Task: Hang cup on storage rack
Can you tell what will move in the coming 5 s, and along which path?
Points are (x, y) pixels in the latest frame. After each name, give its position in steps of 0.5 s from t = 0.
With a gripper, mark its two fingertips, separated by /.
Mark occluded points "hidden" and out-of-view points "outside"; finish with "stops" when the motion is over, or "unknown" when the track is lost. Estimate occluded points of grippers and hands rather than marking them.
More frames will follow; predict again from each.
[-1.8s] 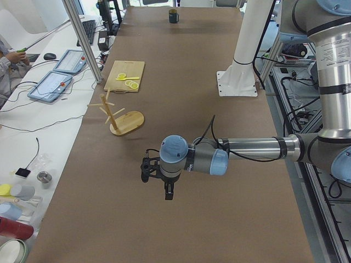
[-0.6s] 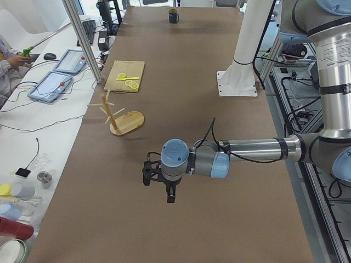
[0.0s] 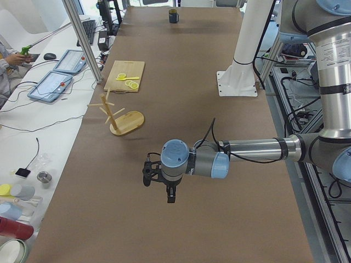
robot's right gripper: (180, 8)/(180, 4) (180, 8)/(181, 4) (180, 9)/(180, 5) (180, 9)/(180, 5) (177, 11)/(177, 7) (174, 13)/(174, 9) (173, 12)/(174, 9) (174, 12)/(174, 10) stops

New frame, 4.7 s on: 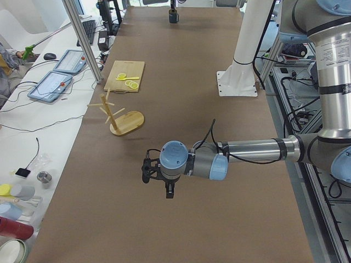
dark teal mug: (173, 16) (172, 17) (170, 17) (168, 21) (166, 30) (164, 38) (169, 51) (175, 66) (178, 72) (180, 77) (181, 78)
robot's left gripper: (169, 192)/(169, 172) (169, 192)/(169, 172) (169, 192)/(170, 172) (169, 192)/(170, 171) (166, 186)/(168, 166) (164, 182)/(166, 162) (164, 182)/(165, 162) (164, 182)/(165, 162) (164, 182)/(165, 162) (164, 182)/(165, 162) (161, 172)/(162, 152)
robot's right gripper: (174, 13)/(174, 11) (174, 14)/(174, 12) (173, 13)/(173, 13) (166, 17)/(166, 16) (164, 22)/(164, 22) (164, 33)/(164, 33) (169, 52)/(169, 51) (177, 64)/(177, 64) (182, 70)/(182, 70) (182, 73)/(182, 72) (177, 68)/(181, 64)

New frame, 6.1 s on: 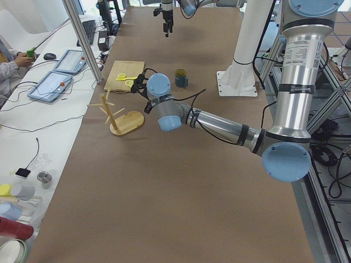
robot's left gripper: (149, 100)/(159, 87) (156, 84)/(166, 73) (165, 80)/(174, 70) (177, 81)/(185, 73) (180, 80)/(188, 72) (181, 80)/(188, 74) (181, 81)/(189, 75) (182, 81)/(188, 76) (182, 82)/(188, 77) stops
robot's right gripper: (167, 34)/(171, 30) (169, 26)/(171, 21) (169, 19)/(170, 14) (169, 17)/(169, 12) stops

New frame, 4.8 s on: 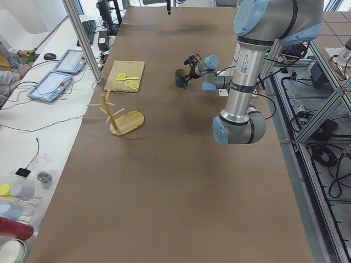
dark teal mug: (181, 78) (176, 74) (170, 70) (160, 69) (146, 73) (136, 75) (130, 77) (123, 78) (122, 76) (121, 73) (120, 70)
robot's left gripper: (183, 81)/(187, 79) (186, 78)/(188, 76) (179, 72)/(181, 70) (167, 70)/(168, 68) (153, 73)/(155, 71) (141, 82)/(142, 80) (136, 91)/(137, 88) (136, 87)/(136, 84) (135, 79)/(135, 76) (130, 74)/(130, 71) (130, 72)/(129, 68)

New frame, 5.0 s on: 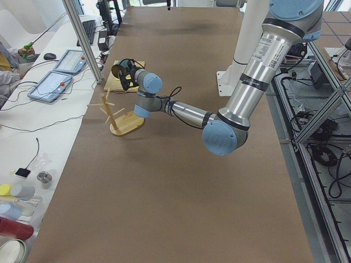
dark teal mug: (120, 70) (118, 72) (116, 75) (114, 79) (113, 82) (113, 85) (112, 87) (111, 90) (112, 91) stops
robot's left gripper: (130, 71)/(129, 68) (127, 75)/(126, 72) (124, 78)/(123, 75) (123, 82)/(121, 80) (122, 84)/(120, 82) (120, 85)/(118, 83) (119, 88)/(117, 87) (120, 91)/(117, 90) (120, 93)/(118, 92) stops

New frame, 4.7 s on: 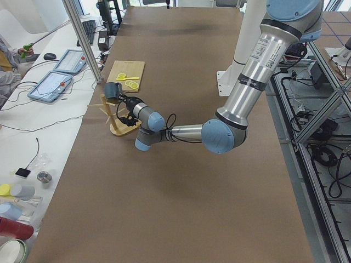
robot's left gripper: (120, 94)/(118, 93) (121, 95)/(118, 94) (123, 98)/(117, 94) (129, 100)/(120, 95) (132, 105)/(125, 95) (126, 116)/(122, 102) (116, 130)/(117, 112) (106, 146)/(111, 128) (108, 166)/(112, 147) (120, 166)/(124, 149) (139, 169)/(142, 151)

